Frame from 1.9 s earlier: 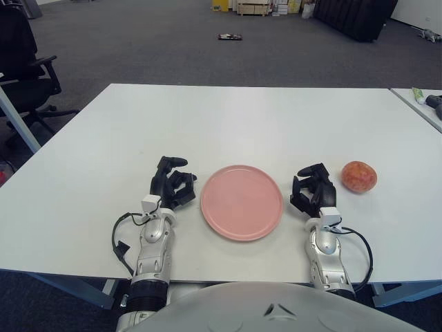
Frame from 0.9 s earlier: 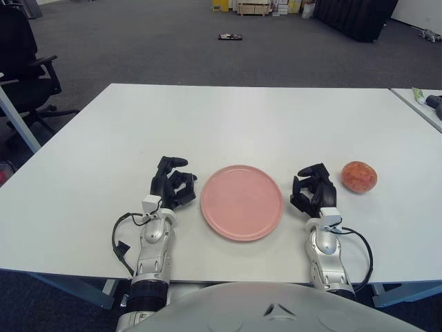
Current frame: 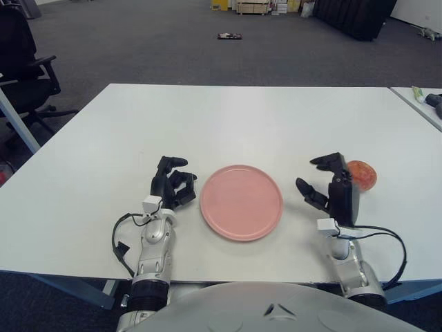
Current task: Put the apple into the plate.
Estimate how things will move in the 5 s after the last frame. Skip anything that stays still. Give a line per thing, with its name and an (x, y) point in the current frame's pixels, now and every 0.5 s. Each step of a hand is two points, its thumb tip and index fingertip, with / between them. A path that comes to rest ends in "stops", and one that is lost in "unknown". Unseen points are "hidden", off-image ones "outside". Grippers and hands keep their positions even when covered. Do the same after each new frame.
red apple: (359, 177) (359, 177) (359, 177) (359, 177) (359, 177) (359, 176) (358, 173) (357, 169) stops
right robot hand: (298, 179)/(310, 162) (305, 174)/(337, 135) (315, 172)/(355, 133) (325, 170)/(374, 132) (335, 169)/(392, 130) (330, 170)/(379, 134) (326, 170)/(367, 135) (325, 167)/(358, 133) (328, 167)/(358, 140) (330, 168)/(360, 144) (332, 169)/(363, 147)

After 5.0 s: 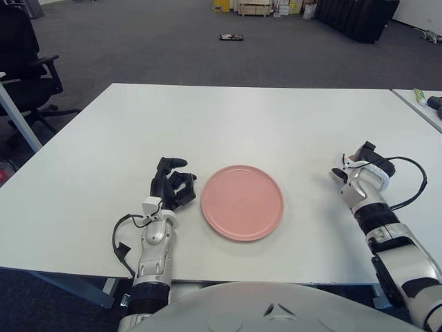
red apple: (358, 167) (360, 169) (361, 169) (361, 169) (361, 169) (361, 169) (357, 158) (346, 151) (313, 144) (290, 157) (268, 171)
right robot hand: (332, 169)/(363, 147) (336, 168)/(361, 151) (339, 169)/(363, 151) (340, 169)/(364, 151) (340, 168)/(365, 151) (340, 166)/(366, 150) (336, 157)/(364, 140) (324, 154)/(351, 131) (293, 151)/(315, 123) (274, 168)/(287, 138) (256, 185)/(259, 153)

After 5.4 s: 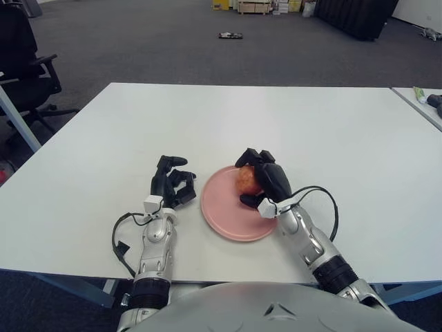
red apple: (250, 181) (249, 182) (249, 183) (250, 185) (252, 187) (257, 191) (257, 198) (250, 201) (255, 200) (263, 198) (260, 201)
right robot hand: (241, 198)/(236, 165) (239, 199)/(234, 166) (238, 202)/(233, 165) (243, 212)/(234, 157) (248, 218)/(242, 155) (260, 209)/(262, 145) (280, 188)/(289, 133) (304, 170)/(310, 135) (316, 167)/(318, 150) (312, 172)/(312, 168) (304, 176)/(303, 174)

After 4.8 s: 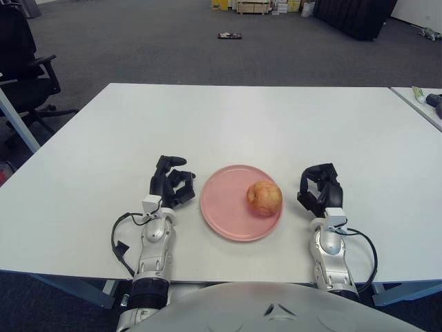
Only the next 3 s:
red apple: (264, 198) (254, 206) (260, 205) (261, 201) (258, 201) stops

